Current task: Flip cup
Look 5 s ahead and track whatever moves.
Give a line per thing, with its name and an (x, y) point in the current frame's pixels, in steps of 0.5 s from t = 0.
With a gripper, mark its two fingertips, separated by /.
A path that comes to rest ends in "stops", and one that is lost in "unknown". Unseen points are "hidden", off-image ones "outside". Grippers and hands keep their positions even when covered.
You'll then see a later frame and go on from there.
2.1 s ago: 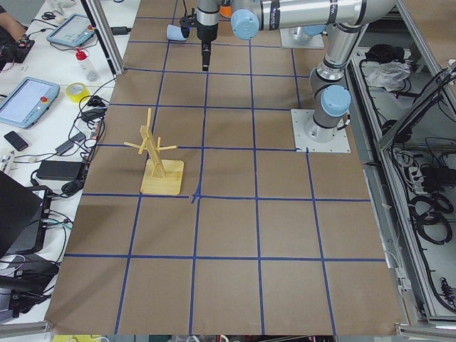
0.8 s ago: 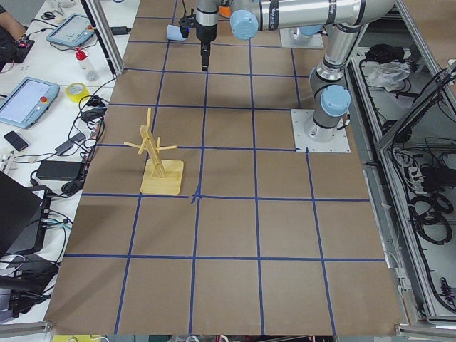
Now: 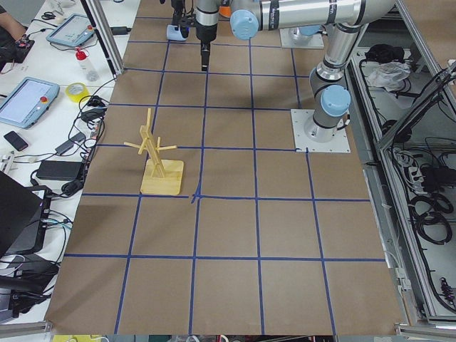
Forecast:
light blue cup: (176, 33) (176, 33) (176, 33) (176, 33) (176, 33) (177, 33) (179, 34) (186, 47) (195, 62) (199, 70) (201, 74)
robot's right gripper: (177, 30)/(180, 21) (176, 34)/(179, 25) (175, 37)/(178, 28) (173, 38)/(176, 29) (172, 38)/(175, 30) (172, 37)/(174, 29) (177, 39)/(173, 31) (192, 59)/(182, 52) (205, 68)/(192, 66) (209, 73)/(195, 71) (209, 75)/(195, 74)

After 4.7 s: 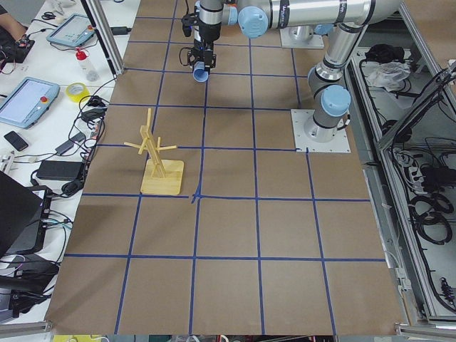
light blue cup: (200, 72) (201, 75) (202, 76) (202, 76) (202, 76) (202, 76) (202, 76) (201, 75) (196, 71) (182, 78) (169, 85)
robot's left gripper: (207, 72)/(207, 58) (207, 72)/(207, 58) (207, 73)/(207, 59) (204, 74)/(203, 58) (196, 75)/(194, 57) (198, 81)/(195, 64) (201, 82)/(198, 66) (202, 77)/(200, 67) (195, 67)/(195, 65) (184, 66)/(184, 65) (168, 79)/(168, 78)
robot's right gripper: (209, 75)/(195, 73) (210, 75)/(194, 73) (211, 58)/(195, 55) (220, 15)/(203, 13) outside outside outside stops

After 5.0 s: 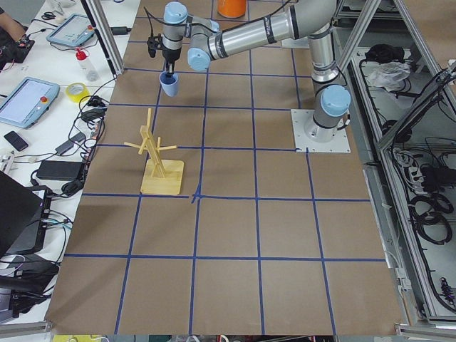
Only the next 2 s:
light blue cup: (169, 84) (165, 106) (166, 110) (168, 112) (169, 114)
robot's left gripper: (168, 78)/(168, 77) (164, 101)/(164, 100) (168, 107)/(168, 106) (169, 107)/(170, 97) (186, 79)/(185, 65)

